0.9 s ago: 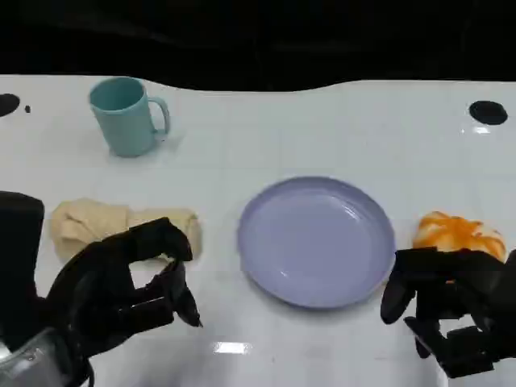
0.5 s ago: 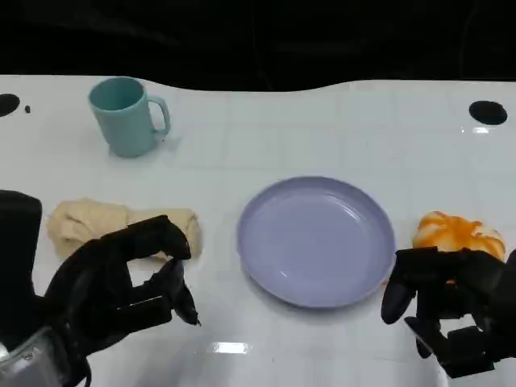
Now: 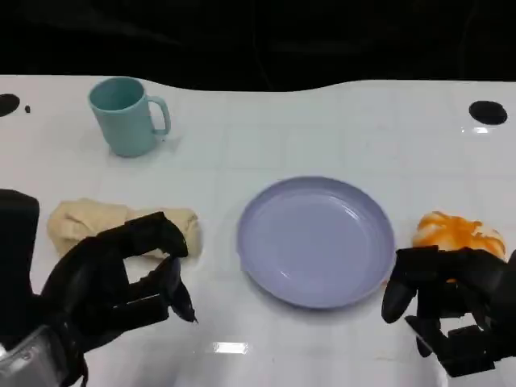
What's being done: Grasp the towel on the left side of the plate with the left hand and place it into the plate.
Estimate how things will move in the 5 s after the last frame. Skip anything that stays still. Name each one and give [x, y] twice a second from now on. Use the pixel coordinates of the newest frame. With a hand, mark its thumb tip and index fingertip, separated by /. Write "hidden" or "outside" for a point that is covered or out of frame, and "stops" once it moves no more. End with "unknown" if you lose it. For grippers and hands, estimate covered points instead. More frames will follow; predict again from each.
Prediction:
rolled beige towel: [124, 231] [124, 231] [124, 231] [124, 231] [123, 232] [142, 227] [198, 214] [254, 201] [286, 219] [298, 244] [298, 241]
left black robot hand: [173, 256]/[185, 255] [178, 253]/[198, 216] [140, 263]/[170, 168] [132, 260]/[158, 195] [125, 256]/[149, 212] [142, 249]/[168, 207] [194, 239]/[223, 193] [246, 230]/[279, 180] [273, 243]/[316, 194] [278, 256]/[334, 186] [289, 242]/[314, 157]
right black robot hand: [406, 318]/[388, 321] [401, 318]/[383, 322] [398, 319]/[381, 322] [397, 321]/[380, 325] stops

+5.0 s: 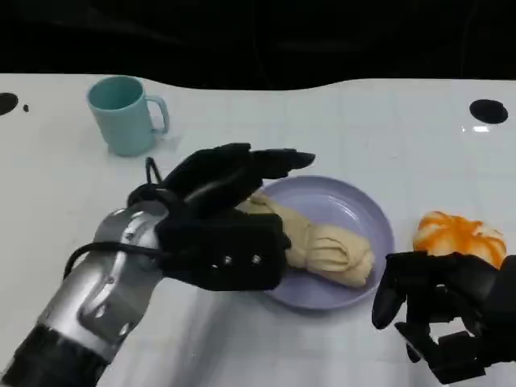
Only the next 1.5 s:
left black robot hand: [289, 242]/[314, 157] [239, 231]/[262, 195] [191, 243]/[215, 233] [169, 257]/[187, 257]

